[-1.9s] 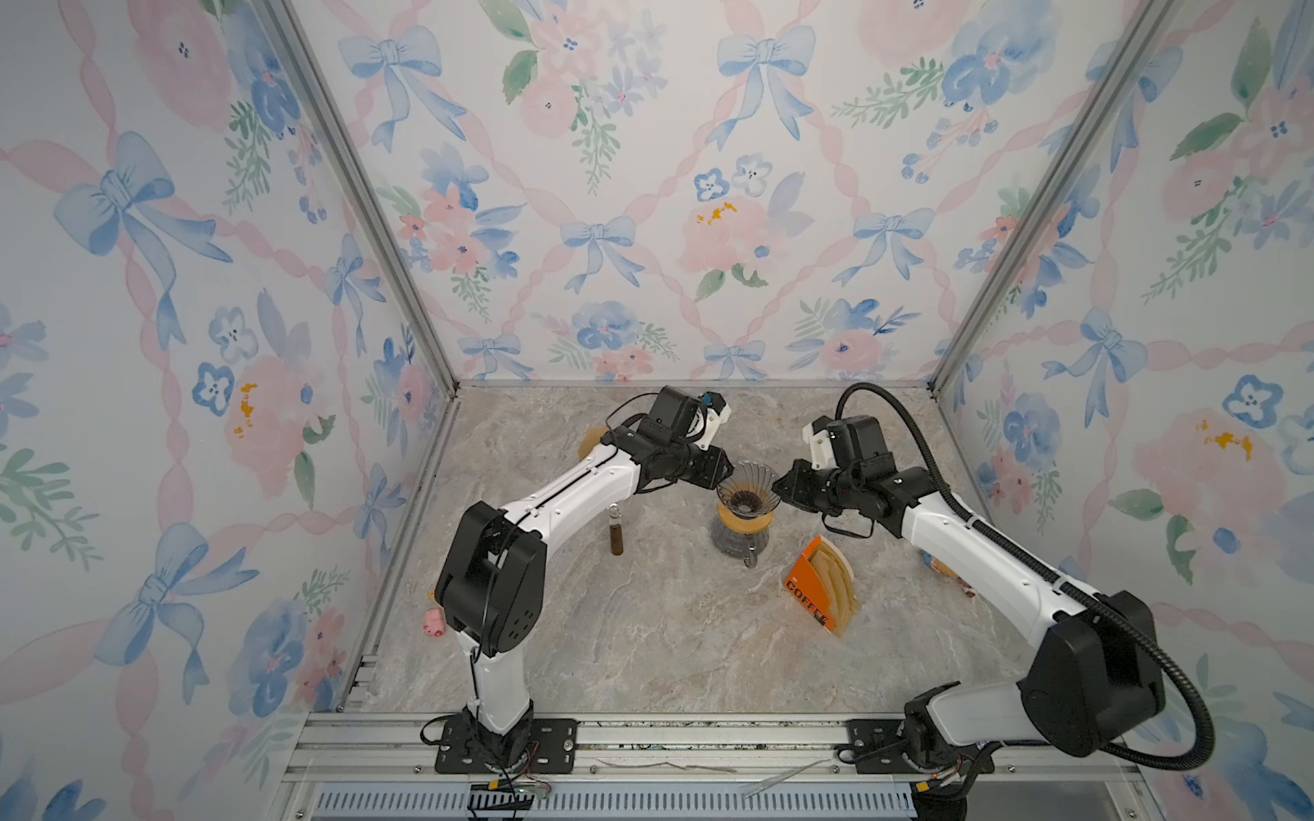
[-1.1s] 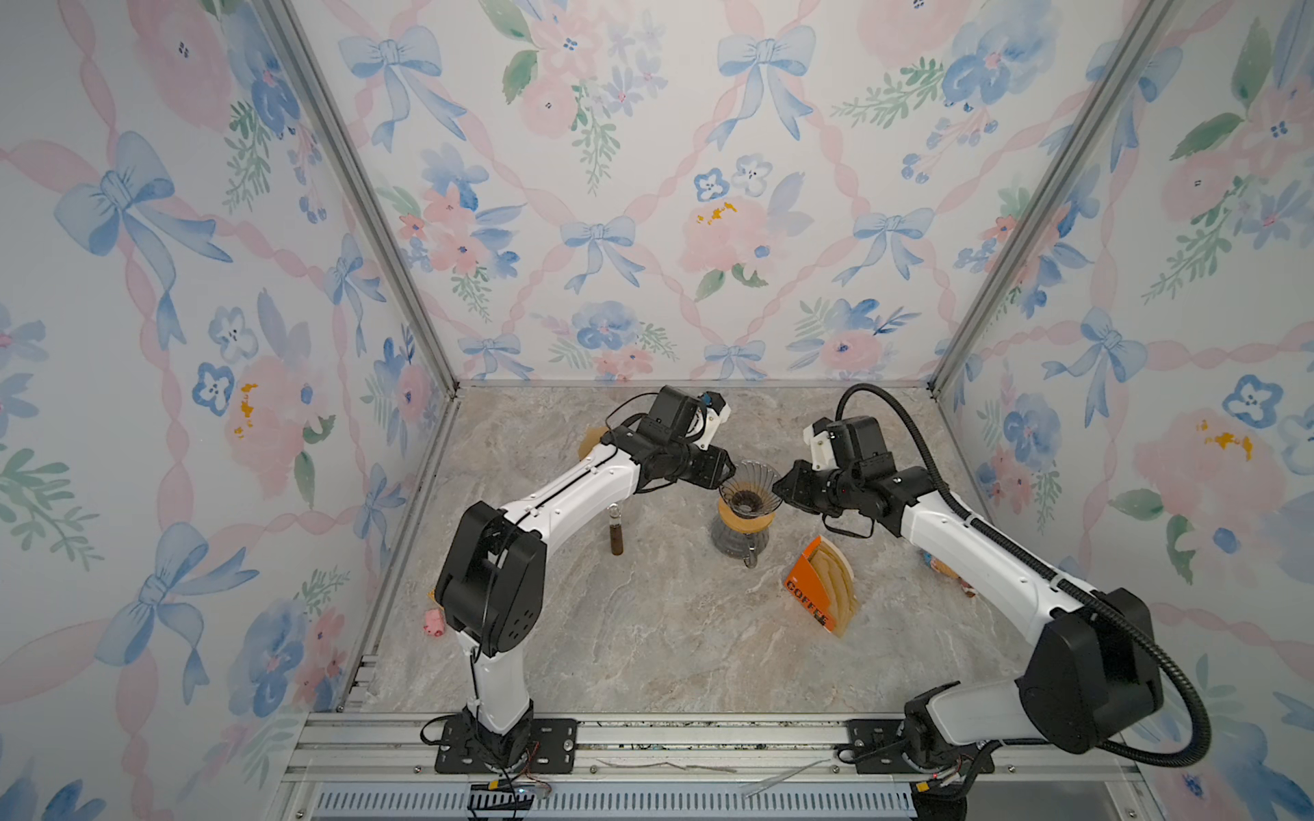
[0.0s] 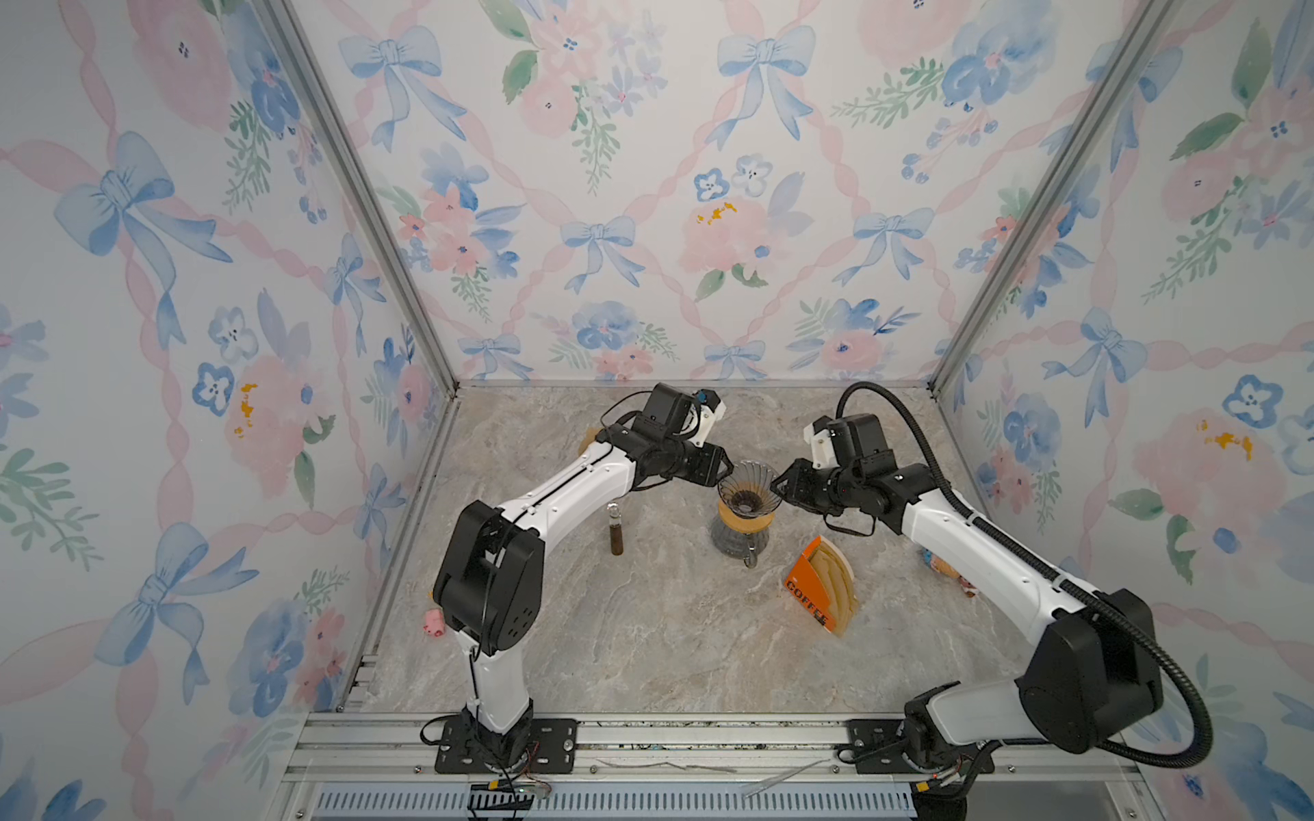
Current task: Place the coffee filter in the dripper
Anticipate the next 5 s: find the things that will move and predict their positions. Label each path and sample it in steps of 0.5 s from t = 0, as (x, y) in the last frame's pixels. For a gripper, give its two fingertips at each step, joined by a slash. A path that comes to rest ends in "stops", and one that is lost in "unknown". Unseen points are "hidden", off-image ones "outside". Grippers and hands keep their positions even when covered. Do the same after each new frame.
brown paper coffee filter: (829, 581) (829, 581) (829, 581) (829, 581) (829, 581) (829, 581) (835, 579) (850, 562) (840, 504) (801, 479) (771, 478)
robot's left gripper: (714, 464)/(732, 469) (715, 459)/(741, 469) (702, 494)/(739, 528) (688, 516)/(721, 556) (688, 514)/(722, 552) (689, 514)/(722, 552) (689, 514)/(722, 552) (694, 484)/(730, 517) (704, 443)/(741, 468) (692, 451)/(725, 467) (691, 455)/(725, 472)
robot's right gripper: (772, 486)/(782, 490) (780, 483)/(794, 488) (816, 532)/(830, 534) (828, 575)/(840, 576) (825, 574)/(837, 577) (820, 572)/(827, 574) (832, 573)/(835, 574) (853, 547)/(856, 547) (847, 486)/(849, 486) (784, 459)/(786, 458) (754, 459)/(757, 458)

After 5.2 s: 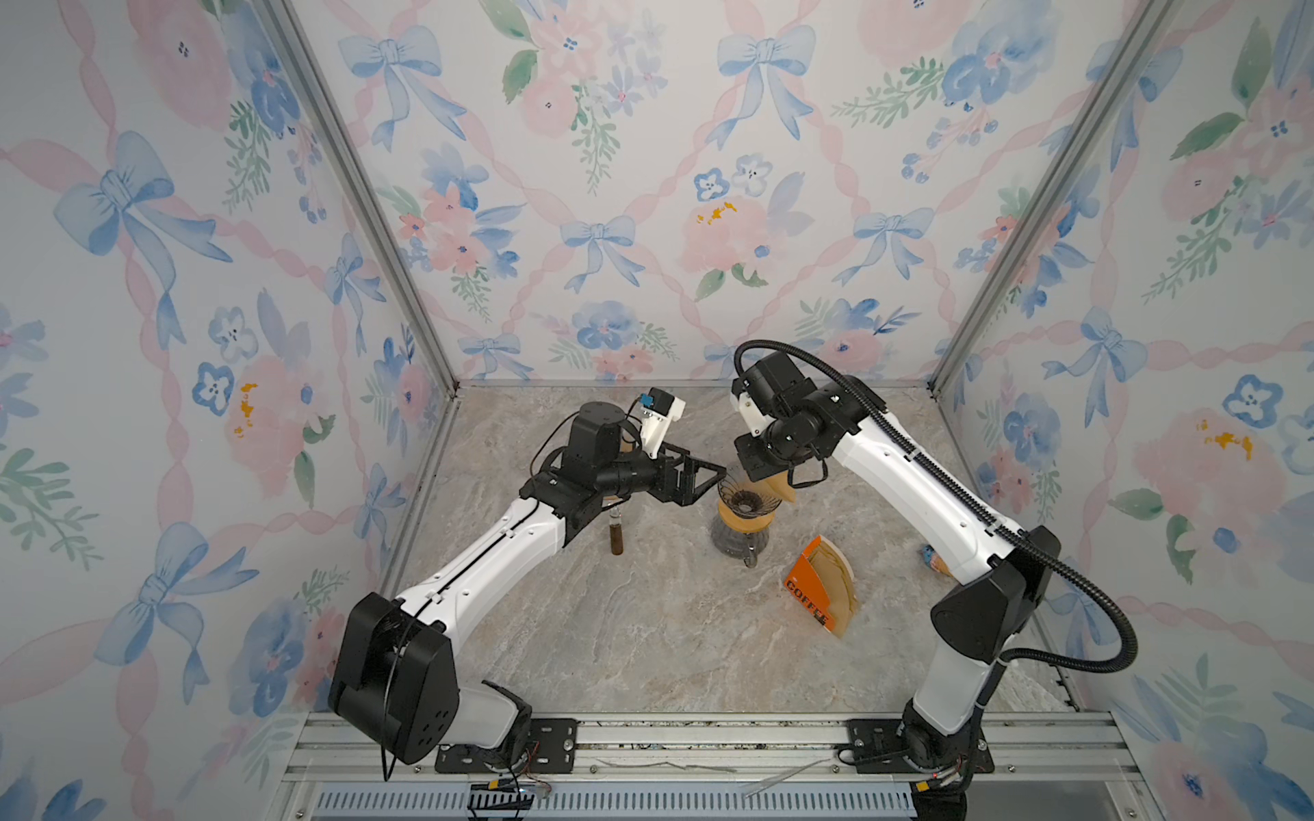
robot's right gripper: (749, 464)/(754, 462) (740, 469)/(753, 464) (750, 486)/(796, 475) (781, 490)/(830, 489) (766, 485)/(812, 484) (769, 481)/(815, 484) (770, 481)/(816, 486) (760, 483)/(803, 488) (764, 494)/(810, 498) (756, 492)/(800, 496) (754, 501)/(799, 504)

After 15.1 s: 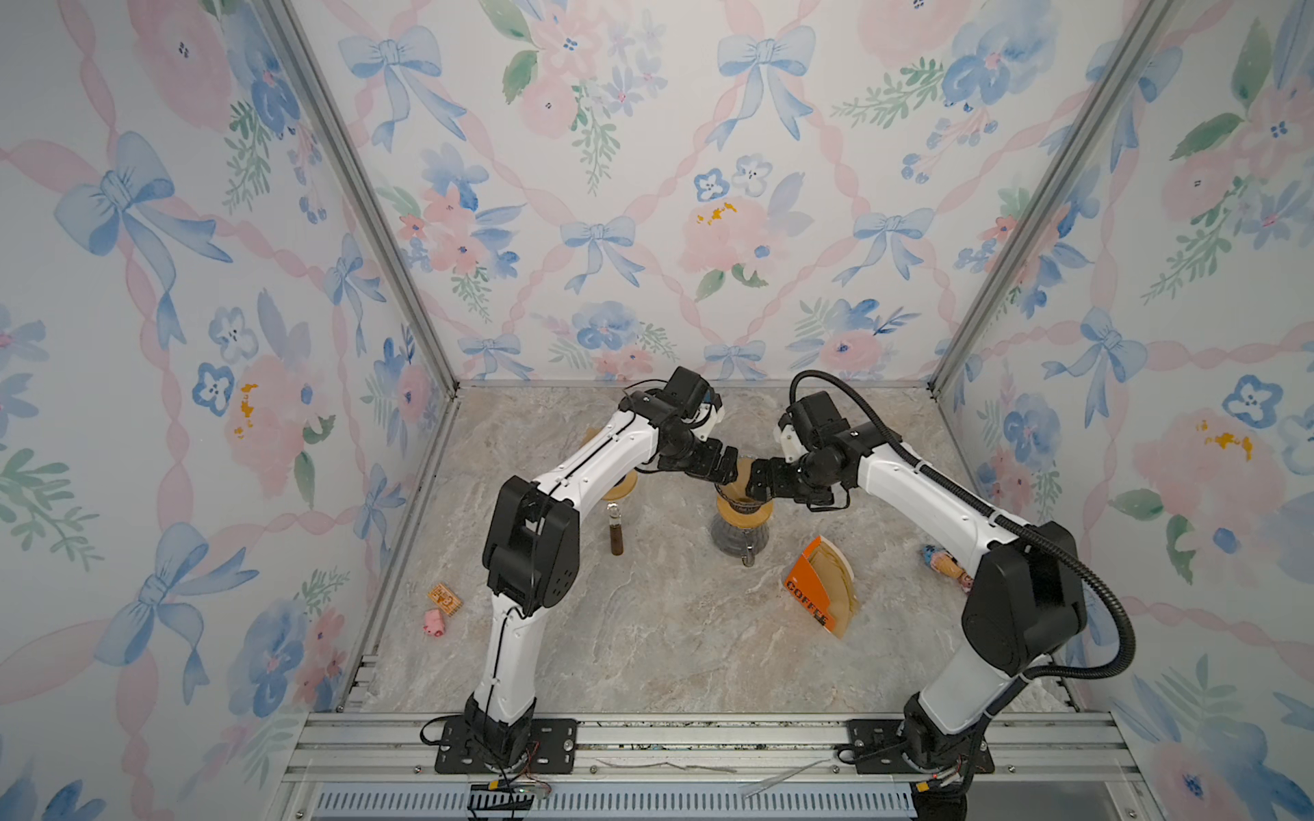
robot's left gripper: (692, 468)/(736, 477) (692, 469)/(736, 478) (692, 469)/(736, 478) (691, 468)/(736, 478) (693, 469)/(737, 480) (693, 469)/(737, 480) (699, 466)/(743, 476) (699, 453)/(744, 463) (632, 421)/(682, 428) (538, 437)/(590, 430) (546, 449)/(596, 441)
robot's right gripper: (748, 492)/(794, 495) (748, 472)/(793, 477) (763, 474)/(810, 479) (751, 479)/(797, 484) (753, 494)/(800, 499) (759, 491)/(807, 497) (752, 475)/(797, 483) (759, 467)/(803, 475) (720, 439)/(766, 438) (640, 447)/(686, 444) (623, 443)/(670, 441)

